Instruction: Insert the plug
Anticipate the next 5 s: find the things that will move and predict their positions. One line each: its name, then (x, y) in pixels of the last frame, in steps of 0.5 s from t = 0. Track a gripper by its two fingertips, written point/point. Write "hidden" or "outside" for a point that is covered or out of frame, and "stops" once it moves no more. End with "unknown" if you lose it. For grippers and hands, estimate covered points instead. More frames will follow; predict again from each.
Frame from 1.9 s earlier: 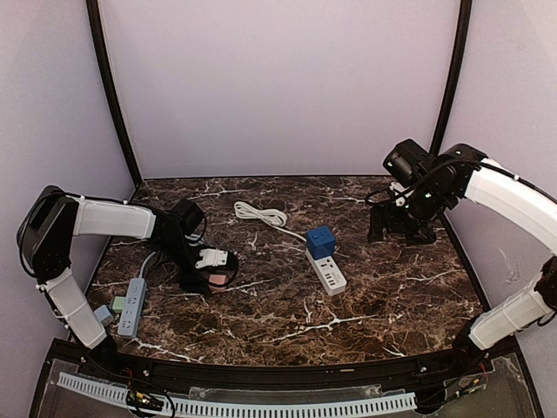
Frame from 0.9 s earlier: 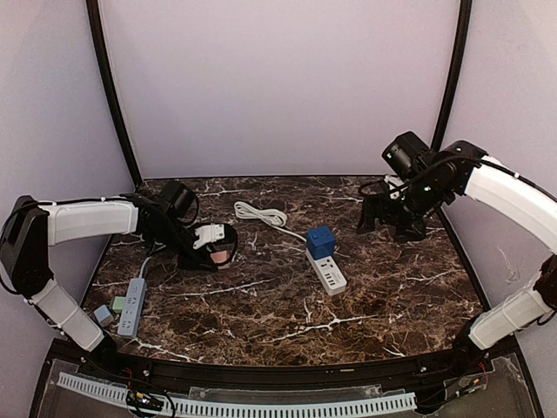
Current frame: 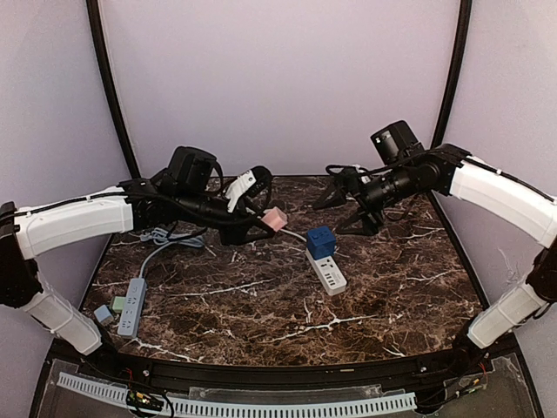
pink plug adapter: (274, 219) (303, 230) (311, 230) (322, 233) (325, 235) (327, 234) (333, 229) (342, 230) (342, 245) (341, 256) (339, 257)
robot's left gripper: (268, 222)/(273, 233) (296, 231)/(300, 243) (305, 231)/(310, 242) (315, 230)/(319, 241) (317, 233)/(321, 245) (306, 224)/(319, 256) (267, 207)/(294, 227) (212, 210)/(242, 214) (180, 218)/(214, 217) (171, 226)/(205, 224) (171, 226)/(205, 225)
robot's right gripper: (314, 207)/(336, 231) (312, 212)/(330, 234) (311, 217)/(327, 238) (314, 227)/(326, 241) (318, 232)/(324, 239) (320, 228)/(327, 234) (329, 228)/(336, 232) (339, 232)/(347, 233) (338, 250)/(345, 249) (337, 258)/(344, 257) (332, 259)/(339, 257)

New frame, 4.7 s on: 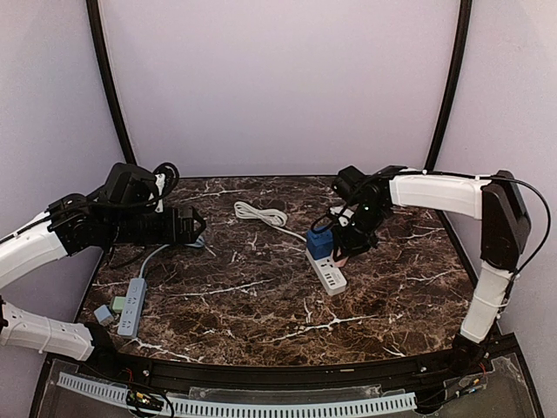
pink plug adapter: (340, 257) (337, 257) (335, 257) (334, 258) (333, 259) (333, 259) (338, 255) (360, 246) (372, 242) stops
white power strip: (326, 271) (326, 271) (327, 271) (327, 271) (327, 271) (327, 271) (333, 267) (355, 258) (367, 255) stops
dark blue cube adapter: (320, 242) (320, 242) (320, 242) (320, 242) (320, 242) (320, 242) (327, 239) (351, 231) (363, 227) stops
robot's left gripper: (171, 226)/(205, 224) (171, 226)/(205, 225) (171, 226)/(205, 225) (170, 227)/(204, 227) (169, 229)/(204, 229) (168, 230)/(203, 230) (169, 231)/(204, 232) (150, 244)/(187, 244) (112, 264)/(149, 258) (111, 284)/(145, 277) (124, 294)/(149, 289)
robot's right gripper: (335, 259)/(343, 258) (331, 259)/(339, 257) (330, 259)/(338, 257) (330, 260)/(337, 258) (329, 262)/(337, 259) (328, 263)/(336, 261) (332, 262)/(340, 259) (360, 249)/(367, 248) (372, 251)/(389, 249) (375, 258)/(406, 252) (380, 243)/(413, 239)

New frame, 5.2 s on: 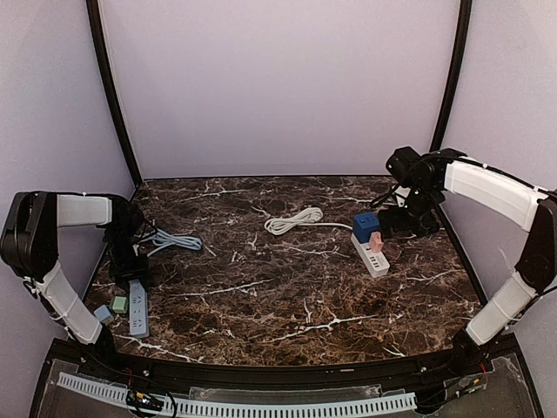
light blue power strip: (138, 307) (163, 299) (215, 281) (255, 274) (270, 272) stops
robot's left gripper: (133, 293)/(146, 291) (158, 286)/(171, 284) (210, 266)/(223, 263) (250, 264)/(270, 259) (240, 257)/(274, 252) (161, 267)/(199, 260) (110, 314)/(138, 292) (108, 323)/(125, 297) (114, 308)/(123, 284) (114, 316)/(120, 294) (116, 317)/(120, 297)
robot's right gripper: (383, 239)/(416, 236) (386, 232)/(419, 228) (393, 234)/(427, 230) (395, 230)/(429, 227) (393, 222)/(428, 220) (382, 208)/(416, 209) (368, 222)/(398, 227) (367, 221)/(398, 226) (373, 214)/(404, 219) (377, 211)/(409, 216) (381, 213)/(413, 218)

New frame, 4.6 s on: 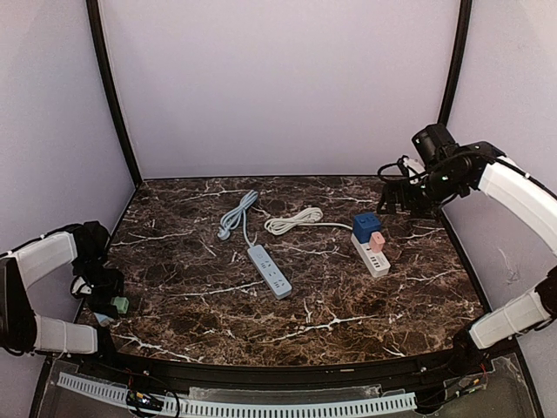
green plug adapter: (120, 305) (120, 304) (121, 304) (120, 301) (119, 283) (140, 258) (176, 246) (204, 235) (234, 215) (255, 213) (264, 209)
robot's left gripper: (116, 317)/(121, 296) (114, 313)/(118, 294) (112, 312)/(118, 297) (112, 306)/(117, 296) (112, 289)/(116, 277) (132, 262)/(137, 249) (170, 251)/(175, 237) (198, 242)/(202, 228) (229, 222)/(232, 207) (252, 220)/(255, 205) (263, 218)/(265, 202)
robot's right gripper: (378, 211)/(410, 215) (381, 213)/(414, 218) (382, 214)/(414, 219) (382, 215)/(414, 219) (376, 212)/(407, 219) (370, 191)/(395, 208) (375, 177)/(398, 196) (360, 180)/(381, 200) (311, 194)/(336, 209) (283, 202)/(307, 212) (272, 205)/(296, 212)

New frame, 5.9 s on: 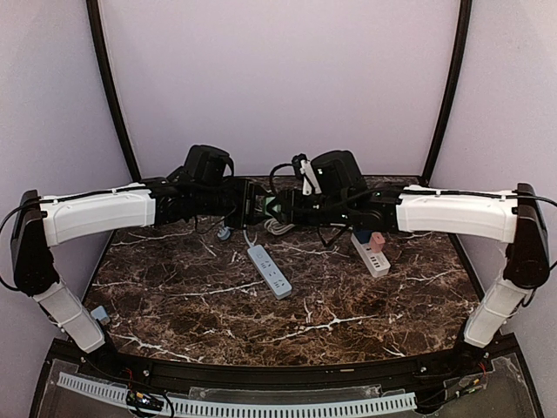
green plug adapter: (272, 207) (273, 208) (275, 210) (280, 215) (287, 229) (288, 246) (287, 264) (284, 279) stops
robot's left gripper: (270, 215)/(272, 199) (272, 216)/(274, 200) (272, 217)/(274, 201) (268, 228)/(274, 191) (230, 247)/(242, 207) (181, 255)/(207, 224) (134, 243)/(170, 228) (125, 240)/(162, 237) (122, 250)/(158, 250) (122, 256)/(157, 255) (122, 256)/(157, 255)
robot's right gripper: (267, 208)/(285, 210) (268, 209)/(283, 211) (270, 209)/(277, 210) (273, 216)/(281, 216) (285, 231)/(292, 228) (286, 258)/(292, 254) (281, 267)/(289, 264) (278, 282)/(285, 279) stops

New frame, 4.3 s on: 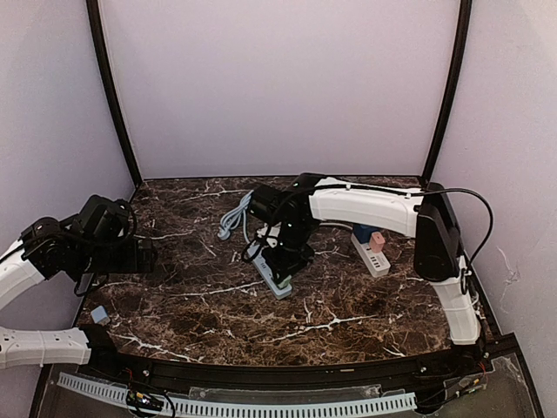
light blue power strip: (270, 272) (270, 272) (270, 272) (270, 272) (270, 272) (270, 272) (270, 272) (270, 272) (272, 272) (293, 279) (303, 282)
green plug adapter: (283, 280) (283, 280) (283, 280) (282, 280) (281, 280) (281, 280) (281, 279) (281, 279) (284, 281) (307, 288) (318, 292)
robot's left gripper: (122, 256)/(157, 255) (122, 256)/(157, 255) (122, 256)/(157, 255) (123, 257)/(158, 256) (126, 258)/(161, 257) (129, 259)/(164, 259) (130, 259)/(165, 259) (133, 261)/(168, 262) (135, 260)/(170, 261) (139, 260)/(174, 261) (142, 259)/(176, 259)
robot's right gripper: (277, 282)/(285, 279) (277, 281)/(284, 278) (277, 282)/(285, 278) (277, 281)/(284, 278) (276, 282)/(284, 279) (276, 283)/(283, 278) (276, 281)/(285, 279) (277, 281)/(285, 278) (277, 282)/(285, 279) (307, 291)/(315, 287) (314, 295)/(321, 290)

